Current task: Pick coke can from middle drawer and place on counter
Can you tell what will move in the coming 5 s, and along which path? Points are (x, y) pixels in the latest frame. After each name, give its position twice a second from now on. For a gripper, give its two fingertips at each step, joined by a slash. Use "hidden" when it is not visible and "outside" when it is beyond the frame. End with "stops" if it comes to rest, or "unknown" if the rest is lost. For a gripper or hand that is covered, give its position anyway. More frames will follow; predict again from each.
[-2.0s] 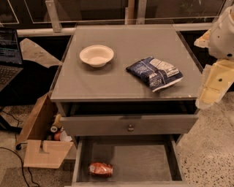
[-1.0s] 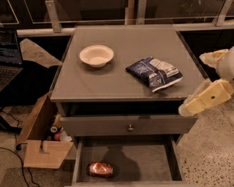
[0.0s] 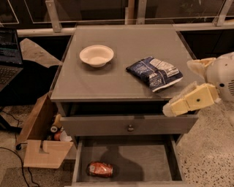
white gripper with yellow fingers: (188, 63)/(166, 111) (175, 78)/(155, 135) (161, 98)/(138, 161) (152, 109)/(125, 168) (142, 120)/(111, 175) (138, 123)/(107, 176) (136, 127)/(103, 180) (132, 139)/(100, 185) (128, 143)/(97, 186) (125, 143)/(94, 186) (121, 144)/(91, 186)

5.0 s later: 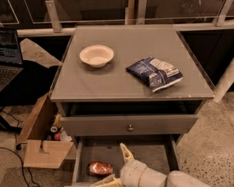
white gripper with yellow fingers: (121, 144)/(91, 186) (121, 138)/(91, 179) (120, 136)/(92, 174) (119, 136)/(91, 171) (116, 138)/(89, 172) (115, 139)/(88, 172) (115, 140)/(90, 172) (115, 142)/(91, 173) (114, 143)/(90, 173) (111, 143)/(88, 173) (108, 143)/(86, 173)

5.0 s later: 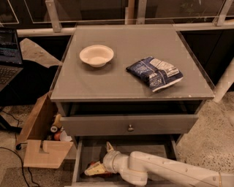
red coke can: (100, 169) (100, 169) (100, 169) (100, 169) (100, 168) (100, 167) (100, 166) (100, 165) (100, 164) (106, 162) (113, 163)
white gripper with yellow fingers: (108, 143)/(86, 173) (108, 145)/(86, 175) (108, 147)/(87, 177) (107, 149)/(87, 177) (103, 152)/(88, 174) (98, 156)/(88, 171) (96, 156)/(88, 169) (96, 154)/(88, 167) (95, 153)/(88, 165) (101, 151)/(94, 165) (108, 151)/(101, 165)

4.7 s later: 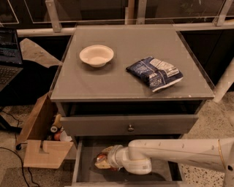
red coke can: (108, 162) (116, 165) (125, 170) (133, 172) (133, 173) (131, 172) (131, 171) (129, 162) (124, 152) (118, 142) (117, 137)
white gripper with yellow fingers: (102, 151)/(96, 164) (110, 153)/(104, 167) (118, 158)/(112, 172) (126, 159)/(121, 173) (127, 160)/(122, 174) (125, 159)/(120, 174) (125, 157)/(120, 173) (123, 150)/(117, 167) (117, 139)/(111, 159) (111, 129)/(104, 150) (111, 124)/(102, 145)

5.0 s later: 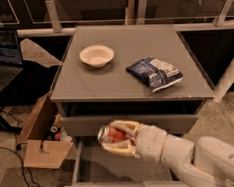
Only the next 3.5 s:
red coke can: (117, 137) (115, 114) (110, 90) (105, 81) (104, 77) (104, 75) (103, 73) (101, 73)
white gripper with yellow fingers: (111, 124)/(102, 145) (109, 102)/(100, 122) (105, 78)/(97, 97) (100, 68)/(92, 86) (97, 63)/(90, 80) (100, 60)/(90, 78) (102, 57)/(90, 77) (114, 45)/(89, 95)

